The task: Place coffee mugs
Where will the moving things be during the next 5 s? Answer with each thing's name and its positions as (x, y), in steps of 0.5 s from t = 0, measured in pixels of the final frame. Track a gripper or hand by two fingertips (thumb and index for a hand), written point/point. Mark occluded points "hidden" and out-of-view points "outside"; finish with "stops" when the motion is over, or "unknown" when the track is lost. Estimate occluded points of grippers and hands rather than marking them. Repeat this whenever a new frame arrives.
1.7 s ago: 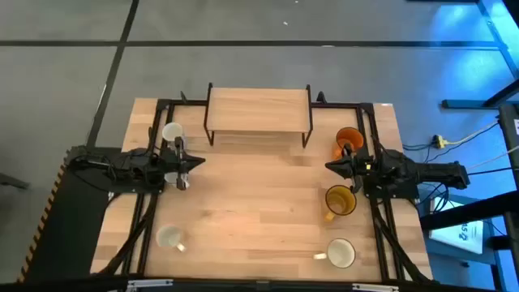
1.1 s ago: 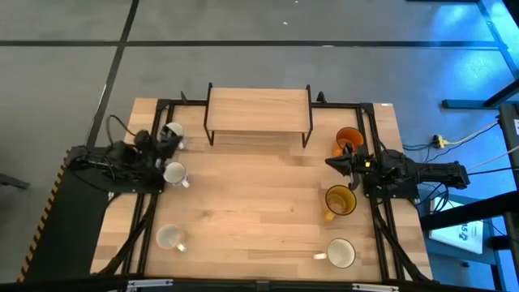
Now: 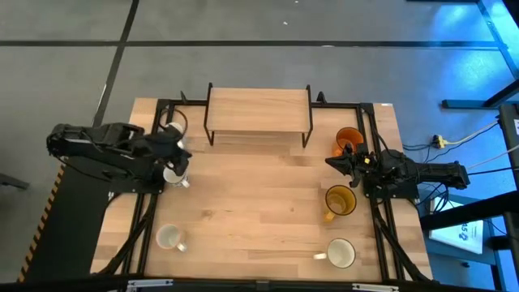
white mug with blue floral print: (176, 174) (176, 174) (176, 174) (176, 174) (187, 170) (206, 164) (216, 139) (221, 107) (222, 98) (218, 96) (219, 95)
hand on the left: outside outside outside outside outside outside outside outside (171, 272)/(154, 275) (168, 264)/(150, 271) (169, 260)/(152, 269)
robot's left gripper: (192, 156)/(192, 156) (178, 158)/(183, 161) (173, 160)/(175, 167) (173, 163)/(175, 170) (178, 169)/(178, 170) (199, 159)/(200, 160) (209, 131)/(209, 132) (212, 91)/(212, 92) (219, 87)/(219, 88) stops

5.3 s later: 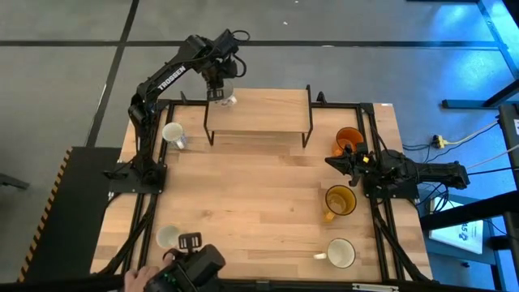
white mug with peach pattern: (170, 238) (170, 238) (170, 238) (170, 238) (170, 238) (170, 238) (170, 238) (170, 238) (170, 238) (170, 237) (176, 228)
robot's left gripper: (218, 81)/(218, 86) (222, 76)/(223, 81) (239, 91)/(241, 95) (231, 99)/(233, 104) (228, 100)/(230, 105) (219, 99)/(223, 104) (189, 141)/(193, 147) (173, 198)/(174, 206) (166, 222)/(167, 229) (165, 219)/(167, 226) (176, 221)/(176, 222)

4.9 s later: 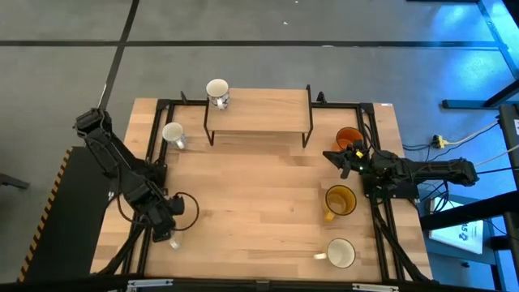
white mug with peach pattern: (170, 235) (200, 197) (234, 134) (255, 127) (255, 126) (255, 126) (254, 123) (249, 111) (244, 100) (241, 92) (241, 90)
robot's left gripper: (169, 222)/(169, 223) (205, 182)/(205, 183) (229, 124)/(229, 125) (247, 120)/(247, 121) (247, 119)/(248, 120) (246, 121)/(246, 122) (245, 121)/(246, 123) (209, 107)/(211, 111) (175, 91)/(177, 95) stops
robot's right gripper: (323, 154)/(323, 154) (322, 155)/(322, 155) (322, 158)/(322, 158) (316, 141)/(316, 141) (274, 138)/(278, 128) (262, 141)/(265, 130) (262, 134)/(263, 132) (264, 125)/(266, 123) (246, 105)/(248, 105) (244, 103)/(246, 102) (243, 99)/(245, 99)

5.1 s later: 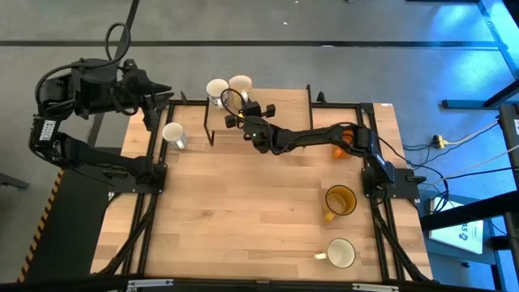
white mug with blue geometric pattern: (174, 135) (174, 135) (174, 135) (174, 135) (174, 135) (174, 135) (174, 135) (174, 135) (176, 136) (180, 140) (189, 143)
robot's left gripper: (172, 89)/(174, 93) (174, 89)/(176, 93) (175, 89)/(177, 93) (171, 94)/(173, 98) (180, 120)/(183, 126) (180, 128)/(185, 132) (180, 132)/(186, 135) (180, 135)/(185, 138) (184, 140)/(185, 141) (182, 142)/(183, 142) (183, 147)/(183, 148)
robot's right gripper: (243, 99)/(245, 99) (238, 103)/(242, 101) (235, 104)/(240, 103) (232, 109)/(245, 103) (241, 149)/(248, 138) (267, 159)/(271, 149) (273, 162)/(277, 152) (270, 161)/(275, 151) (265, 163)/(270, 153) (254, 168)/(259, 158) (241, 177)/(245, 167)

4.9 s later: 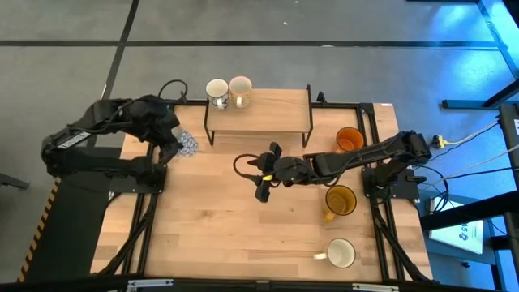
white mug with blue geometric pattern: (183, 143) (211, 146) (242, 150) (242, 151) (242, 152) (240, 151) (246, 125) (256, 103) (264, 95) stops
robot's left gripper: (182, 146)/(183, 147) (209, 151)/(210, 151) (241, 155)/(242, 156) (243, 155)/(243, 156) (242, 158)/(242, 158) (234, 148)/(236, 153) (202, 132)/(202, 137) (190, 123)/(191, 128) (197, 124)/(198, 130) (199, 120)/(200, 125) (199, 120)/(200, 125)
robot's right gripper: (243, 175)/(247, 165) (239, 181)/(241, 169) (237, 176)/(240, 165) (233, 175)/(235, 164) (231, 173)/(231, 172) (229, 173)/(229, 172) (235, 139)/(235, 139) (252, 112)/(252, 112) (260, 106)/(260, 106) stops

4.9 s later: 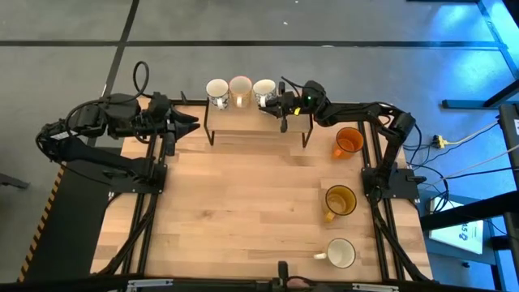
robot's right gripper: (259, 108)/(259, 108) (257, 112)/(257, 110) (256, 111)/(257, 105) (257, 109)/(259, 101) (260, 112)/(263, 104) (257, 117)/(260, 109) (258, 117)/(261, 108) (266, 118)/(269, 110) (276, 106)/(281, 98) (272, 103)/(278, 95) (273, 110)/(278, 102)

